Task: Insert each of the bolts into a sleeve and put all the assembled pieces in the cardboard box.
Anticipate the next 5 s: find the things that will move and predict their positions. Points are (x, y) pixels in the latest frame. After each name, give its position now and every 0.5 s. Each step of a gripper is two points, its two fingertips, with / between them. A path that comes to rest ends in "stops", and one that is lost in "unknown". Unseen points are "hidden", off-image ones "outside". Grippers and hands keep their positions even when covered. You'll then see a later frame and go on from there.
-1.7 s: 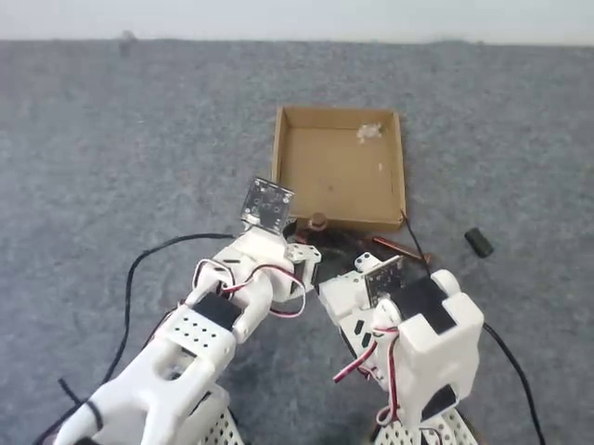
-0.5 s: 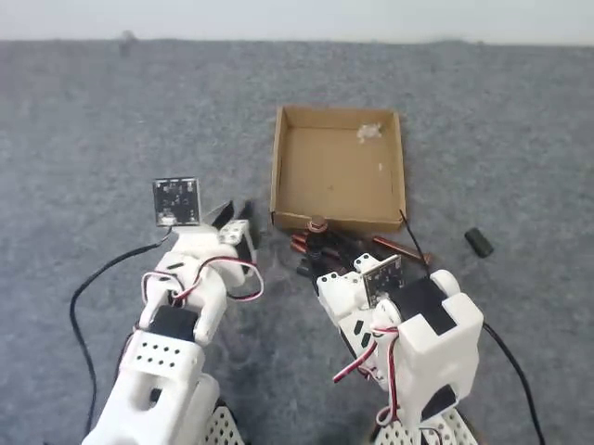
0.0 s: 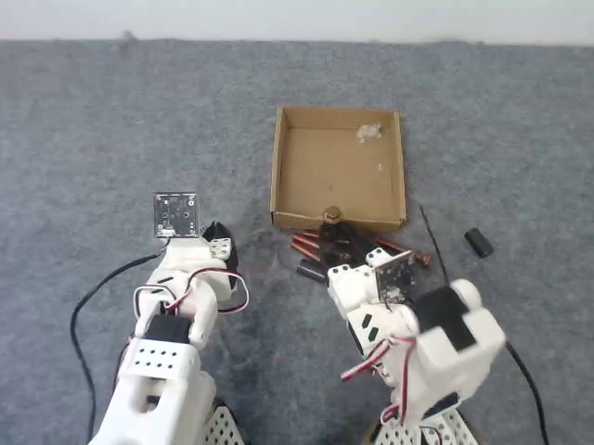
copper bolt: (330, 235) (343, 235) (356, 228) (370, 210) (383, 193) (387, 185) (384, 184) (382, 183) hidden (382, 183) (382, 183)
black sleeve: (330, 233) (343, 233) (351, 234) hidden hidden hidden (381, 180) (381, 180) hidden (381, 180) (381, 180)
right gripper: (323, 229)/(340, 225) (335, 230)/(352, 226) (348, 223)/(366, 221) (362, 207)/(379, 204) (376, 190)/(393, 187) (380, 183)/(396, 180) (376, 182)/(397, 178) (371, 176)/(395, 171) (343, 198)/(364, 188) (307, 253)/(322, 238) (301, 271)/(316, 254)

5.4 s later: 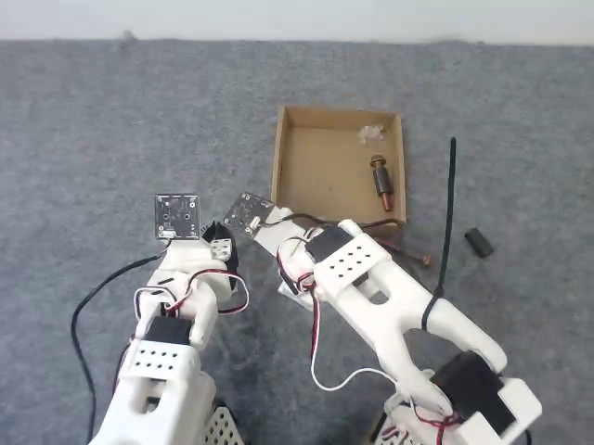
left gripper: (213, 222)/(219, 222) (213, 222)/(219, 222) (213, 222)/(219, 222) (213, 222)/(219, 222) (213, 222)/(219, 222) (214, 223)/(220, 224) (214, 241)/(221, 243) (235, 253)/(242, 257) (263, 262)/(268, 270) (292, 269)/(295, 283) (313, 258)/(315, 274)
right gripper: (303, 277)/(316, 260) (307, 278)/(318, 261) (308, 277)/(317, 263) (309, 275)/(318, 262) (313, 261)/(323, 248) (390, 242)/(406, 238) (461, 264)/(477, 267) (477, 275)/(492, 279) stops

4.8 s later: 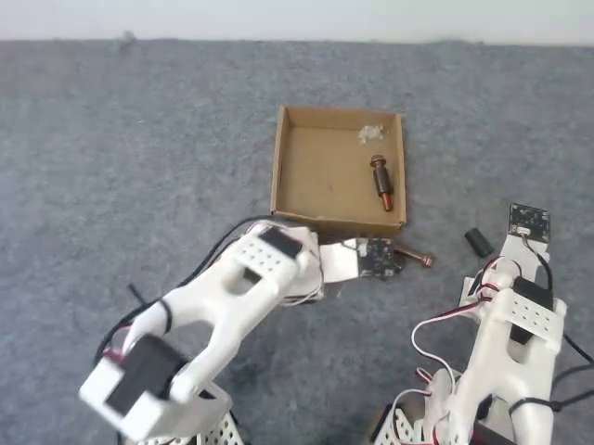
black sleeve: hidden hidden hidden hidden hidden hidden hidden hidden hidden (355, 160) (338, 181)
left gripper: (308, 260)/(311, 275) (321, 256)/(322, 271) (327, 256)/(326, 271) (331, 259)/(328, 271) (332, 259)/(330, 268) (309, 243)/(313, 251) (238, 210)/(246, 212) (196, 186)/(204, 186) (192, 180)/(201, 180) stops
right gripper: (481, 275)/(496, 280) (481, 275)/(496, 280) (480, 276)/(495, 281) (479, 276)/(494, 281) (478, 277)/(493, 282) (477, 277)/(492, 282) (473, 276)/(488, 280) (453, 260)/(469, 262) (411, 221)/(428, 221) (356, 174)/(374, 170) (329, 184)/(346, 178)

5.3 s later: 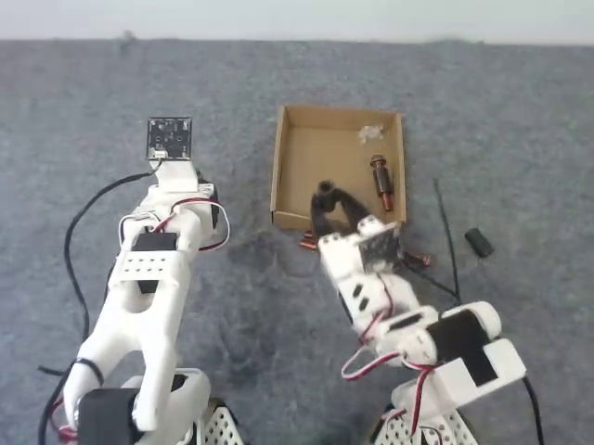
copper bolt: hidden hidden hidden (247, 176) (276, 191) (304, 202) (317, 201) (323, 199) (319, 197) stops
black sleeve: (326, 196) (334, 222) (331, 228) (329, 234) (328, 236) (328, 236) hidden hidden (328, 236) hidden hidden
left gripper: (194, 180)/(202, 180) (199, 190)/(207, 190) (217, 178)/(226, 179) (236, 167)/(246, 168) (273, 177)/(284, 179) (302, 186)/(313, 190) (316, 186)/(327, 191) (321, 185)/(332, 189) (317, 183)/(328, 186) stops
right gripper: (317, 198)/(334, 192) (325, 222)/(343, 216) (323, 229)/(341, 222) (320, 236)/(338, 228) stops

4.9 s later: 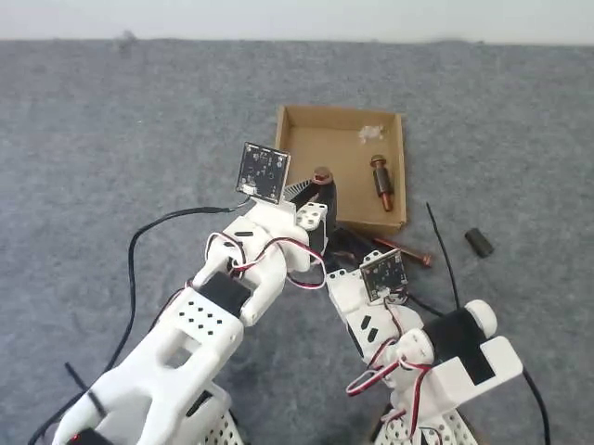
copper bolt: (319, 195) (320, 196) (322, 197) (324, 197) (331, 194) (333, 193) (332, 197) (335, 196) (336, 193) (338, 206) (341, 222)
left gripper: (316, 181)/(328, 184) (317, 182)/(328, 185) (319, 183)/(330, 186) (321, 182)/(332, 185) (328, 179)/(339, 183) (330, 179)/(341, 182) (330, 182)/(341, 186) (332, 181)/(343, 186) (334, 178)/(345, 182) (332, 188)/(346, 195) (330, 201)/(346, 212)
right gripper: (323, 236)/(340, 230) (323, 236)/(340, 230) (323, 236)/(340, 230) (325, 236)/(342, 230) (330, 235)/(347, 229) (335, 235)/(351, 228) stops

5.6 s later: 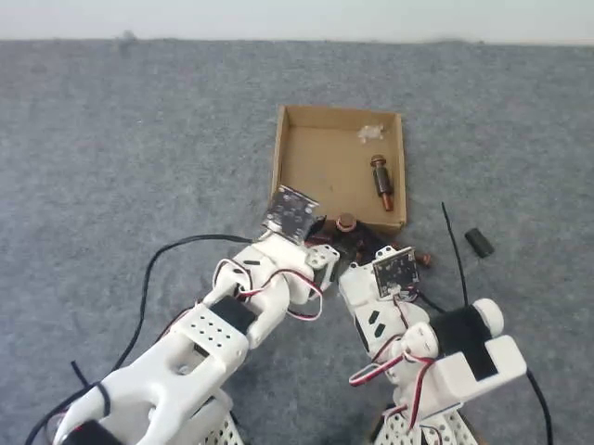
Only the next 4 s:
copper bolt: (344, 241) (346, 241) (346, 242) (346, 242) (348, 240) (348, 226) (348, 209) (355, 166) (351, 161)
black sleeve: (344, 239) (346, 239) (346, 240) (346, 240) (348, 239) (348, 225) (348, 207) (355, 163) hidden
left gripper: (327, 217)/(347, 233) (328, 206)/(358, 225) (256, 193)/(266, 197) (224, 215)/(229, 215) (219, 220)/(225, 221) stops
right gripper: (338, 235)/(355, 229) (339, 234)/(356, 228) (339, 234)/(357, 229) (339, 235)/(357, 229) (340, 233)/(359, 228) (339, 220)/(359, 215) (339, 203)/(358, 200) (346, 162)/(364, 158) (343, 161)/(360, 157)

